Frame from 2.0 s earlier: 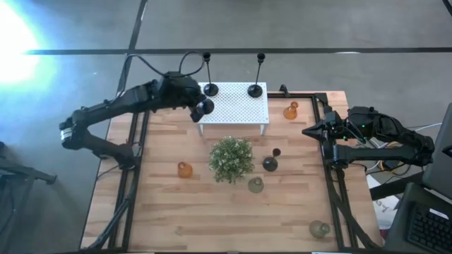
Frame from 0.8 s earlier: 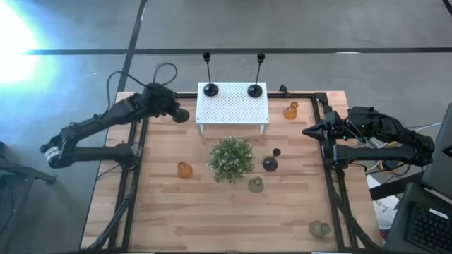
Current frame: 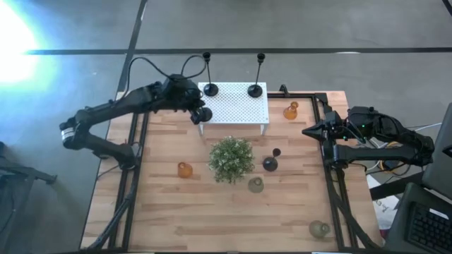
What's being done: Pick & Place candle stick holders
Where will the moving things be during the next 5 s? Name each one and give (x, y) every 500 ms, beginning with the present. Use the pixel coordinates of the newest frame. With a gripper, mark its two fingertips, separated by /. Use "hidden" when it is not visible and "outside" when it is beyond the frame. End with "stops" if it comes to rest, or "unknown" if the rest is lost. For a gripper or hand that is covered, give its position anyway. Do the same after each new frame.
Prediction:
black metal candlestick holder: (202, 108) (203, 107) (203, 108) (194, 106) (182, 107) (177, 111) (177, 114) stops
robot's left gripper: (203, 102)/(204, 103) (205, 102)/(206, 103) (205, 103)/(205, 103) (193, 97)/(194, 97) (182, 102)/(183, 103) (180, 108)/(180, 109) (179, 109)/(179, 109) (177, 109)/(179, 110) (177, 108)/(181, 110) (159, 116)/(167, 119) (173, 136)/(177, 141)

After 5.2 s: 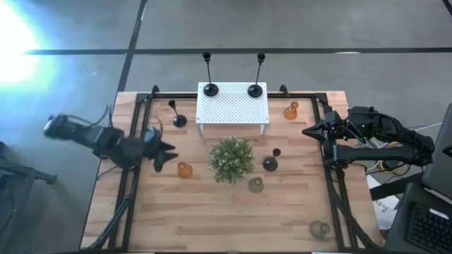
amber glass candle holder: (184, 170) (184, 170) (184, 170) (184, 170) (184, 170) (184, 170) (187, 170) (194, 162) (198, 123) (202, 109) (205, 103)
robot's left gripper: (175, 148)/(178, 155) (168, 174)/(169, 184) (170, 172)/(173, 181) (174, 166)/(178, 174) (180, 165)/(183, 173) (184, 164)/(188, 173) (190, 165)/(192, 170) (197, 160)/(199, 165) (199, 113)/(203, 117) (209, 90)/(213, 94) (211, 93)/(214, 96)

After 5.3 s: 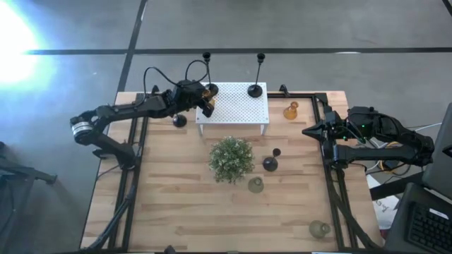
robot's left gripper: (208, 93)/(212, 96) (206, 92)/(210, 96) (205, 91)/(212, 97) (194, 84)/(202, 91) (186, 99)/(190, 108) (180, 108)/(182, 118) (173, 116)/(174, 126) (173, 121)/(173, 130) stops
robot's right gripper: (301, 132)/(301, 132) (301, 132)/(301, 132) (301, 132)/(301, 132) (301, 132)/(301, 132) (301, 132)/(301, 132) (301, 131)/(301, 131) (291, 124)/(291, 123) (273, 136)/(273, 136) (298, 172)/(298, 172) (319, 198)/(319, 197) (330, 216)/(331, 211)

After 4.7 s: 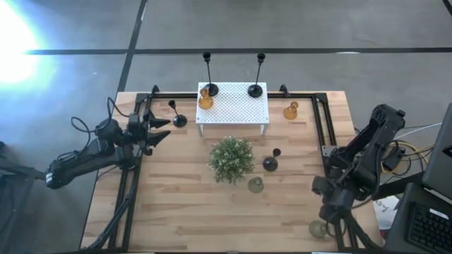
gray-green glass candle holder: (319, 229) (319, 229) (319, 229) (318, 229) (316, 223) (294, 200) (276, 163) (263, 135) (249, 131) (242, 131) (242, 131)
robot's left gripper: (175, 122)/(175, 132) (174, 121)/(174, 131) (174, 121)/(174, 131) (174, 121)/(174, 131) (174, 122)/(174, 131) (173, 119)/(173, 130) (190, 128)/(188, 140) (193, 126)/(192, 138) (210, 126)/(208, 139) (233, 126)/(232, 138) (247, 125)/(246, 137)
robot's right gripper: (325, 205)/(325, 204) (330, 223)/(331, 217) (325, 228)/(326, 223) (323, 229)/(323, 225) (322, 224)/(322, 224) (300, 200)/(300, 200) (287, 160)/(287, 160) (273, 131)/(273, 130) (255, 126)/(255, 126) (251, 126)/(251, 125) (251, 126)/(251, 126)

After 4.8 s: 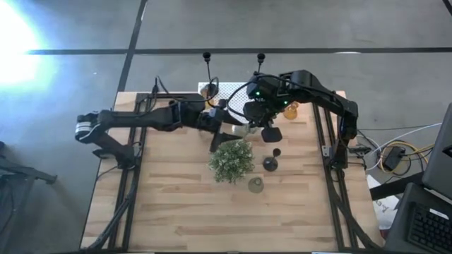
gray-green glass candle holder: (242, 131) (242, 131) (241, 131) (241, 131) (242, 131) (242, 131) (242, 131) (242, 130) (239, 127) (234, 121) (228, 112)
robot's left gripper: (242, 124)/(241, 137) (249, 125)/(248, 137) (250, 127)/(249, 133) (250, 127)/(249, 133) (251, 121)/(249, 138) (256, 123)/(254, 138) (254, 128)/(253, 135) (253, 127)/(252, 134) (248, 123)/(248, 129) (241, 118)/(241, 125) (233, 104)/(235, 111)
robot's right gripper: (251, 126)/(251, 126) (251, 127)/(251, 127) (251, 128)/(251, 127) (251, 128)/(251, 128) (250, 128)/(250, 128) (250, 129)/(250, 129) (250, 130)/(250, 129) (249, 129)/(248, 124) (264, 125)/(263, 114) (290, 129)/(291, 121) (297, 137)/(297, 137)

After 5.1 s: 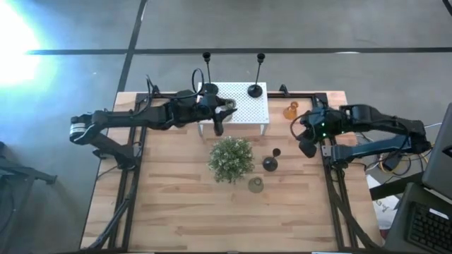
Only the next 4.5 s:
gray-green glass candle holder: (227, 110) (232, 100) (235, 94) (238, 92) (237, 91) (234, 89) (231, 87) stops
robot's left gripper: (233, 101)/(236, 107) (235, 85)/(240, 90) (239, 83)/(245, 86) (239, 81)/(245, 83) (237, 80)/(243, 82) (235, 77)/(241, 79) stops
robot's right gripper: (296, 139)/(296, 138) (298, 129)/(298, 129) (300, 122)/(300, 122) stops

